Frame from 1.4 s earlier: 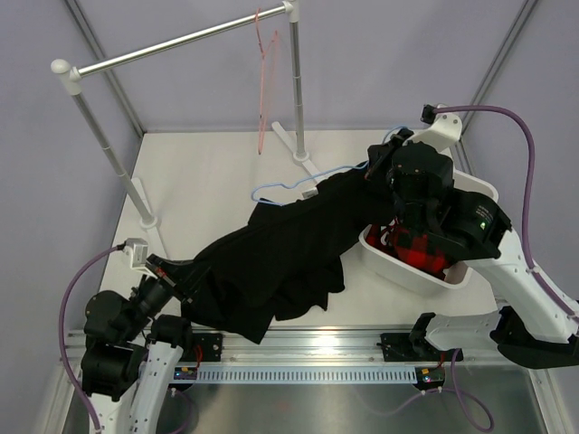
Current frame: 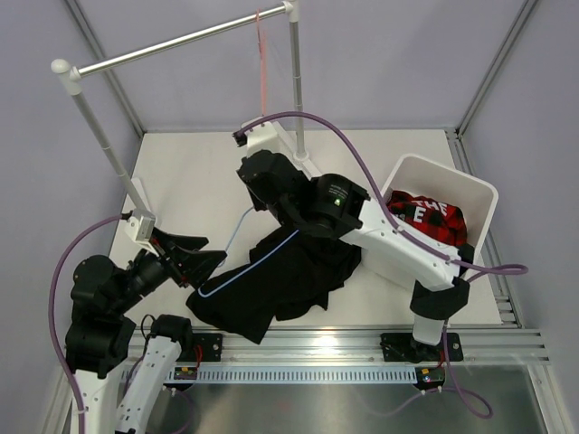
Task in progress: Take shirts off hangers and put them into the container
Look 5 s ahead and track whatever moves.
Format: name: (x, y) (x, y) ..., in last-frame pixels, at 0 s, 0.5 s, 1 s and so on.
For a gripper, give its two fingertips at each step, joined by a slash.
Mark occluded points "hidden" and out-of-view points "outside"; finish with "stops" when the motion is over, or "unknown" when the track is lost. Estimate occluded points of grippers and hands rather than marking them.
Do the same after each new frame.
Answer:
black shirt: (276, 278) (276, 278) (276, 278) (276, 277) (276, 276) (275, 275) (272, 275) (266, 272) (300, 178) (393, 135) (470, 148)
blue wire hanger: (253, 240) (245, 238) (239, 238) (216, 222) (200, 209) (193, 204) (187, 201) (186, 203) (185, 207) stops
robot's left gripper: (208, 239)/(225, 251) (208, 240)/(225, 251) (217, 243)/(218, 243) (201, 241)/(202, 241) (179, 229)/(180, 229) (177, 228)/(177, 228) (170, 223)/(171, 222) (170, 224)/(170, 224) (169, 228)/(170, 228) stops
robot's right gripper: (257, 181)/(257, 181) (247, 179)/(247, 179) (240, 183)/(243, 181) (262, 219)/(299, 198) (283, 272)/(312, 254) (299, 260)/(329, 251) (295, 260)/(310, 256) (299, 254)/(299, 254) (301, 128)/(301, 128) (510, 46)/(510, 46) (492, 57)/(492, 57)

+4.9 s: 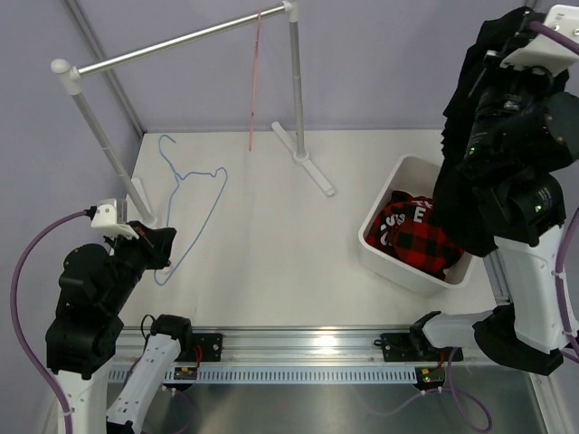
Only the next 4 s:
black shirt: (478, 140) (448, 172) (419, 203) (420, 212) (422, 221) stops
blue wire hanger: (188, 207) (187, 209) (186, 211) (187, 211) (188, 211) (171, 171) (160, 137) (164, 113) (171, 117)
robot's left gripper: (173, 228)/(173, 228) (172, 231)/(173, 231) (172, 232)/(172, 231) (174, 232)/(175, 232) (172, 233)/(172, 233) (151, 196)/(151, 196) (147, 153)/(147, 153) (154, 132)/(154, 132) (165, 136)/(165, 136)
robot's right gripper: (513, 46)/(513, 46) (460, 107)/(461, 107) (449, 175)/(449, 175) (443, 219)/(444, 219) (424, 226)/(441, 232) (429, 190)/(467, 208) (417, 205)/(456, 217) (410, 202)/(448, 211) (406, 203)/(443, 210)

